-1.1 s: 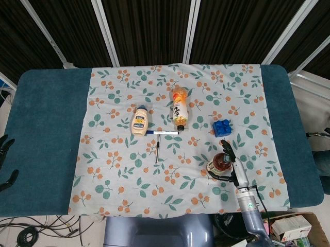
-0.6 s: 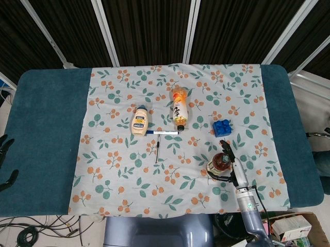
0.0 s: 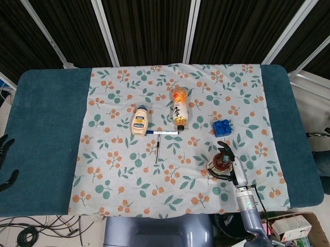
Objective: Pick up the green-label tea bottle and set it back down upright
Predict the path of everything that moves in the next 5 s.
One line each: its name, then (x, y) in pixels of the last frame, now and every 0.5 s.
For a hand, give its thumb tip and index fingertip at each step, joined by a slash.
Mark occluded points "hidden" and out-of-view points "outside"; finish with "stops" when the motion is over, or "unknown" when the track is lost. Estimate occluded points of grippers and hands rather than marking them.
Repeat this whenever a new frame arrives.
green-label tea bottle: (219, 165) (218, 165) (221, 158) (231, 142) (233, 131) (221, 131) (225, 129) (227, 132) (233, 131) (225, 135) (232, 144)
right robot hand: (208, 169)/(218, 143) (208, 168)/(210, 154) (211, 162)/(212, 150) (224, 152)/(219, 135) (226, 144)/(216, 125) (212, 140)/(205, 122) (219, 133)/(210, 121) (219, 138)/(215, 124) (227, 142)/(221, 124) (212, 143)/(213, 129) (224, 148)/(221, 136)

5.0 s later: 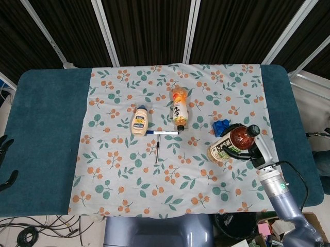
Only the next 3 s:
green-label tea bottle: (232, 144) (223, 156) (219, 151) (212, 152) stops
right robot hand: (224, 148)/(221, 136) (213, 159)/(214, 149) (209, 154)/(211, 145) (202, 154)/(206, 142) (202, 158)/(214, 125) (215, 164)/(228, 128) (256, 176)/(264, 136)

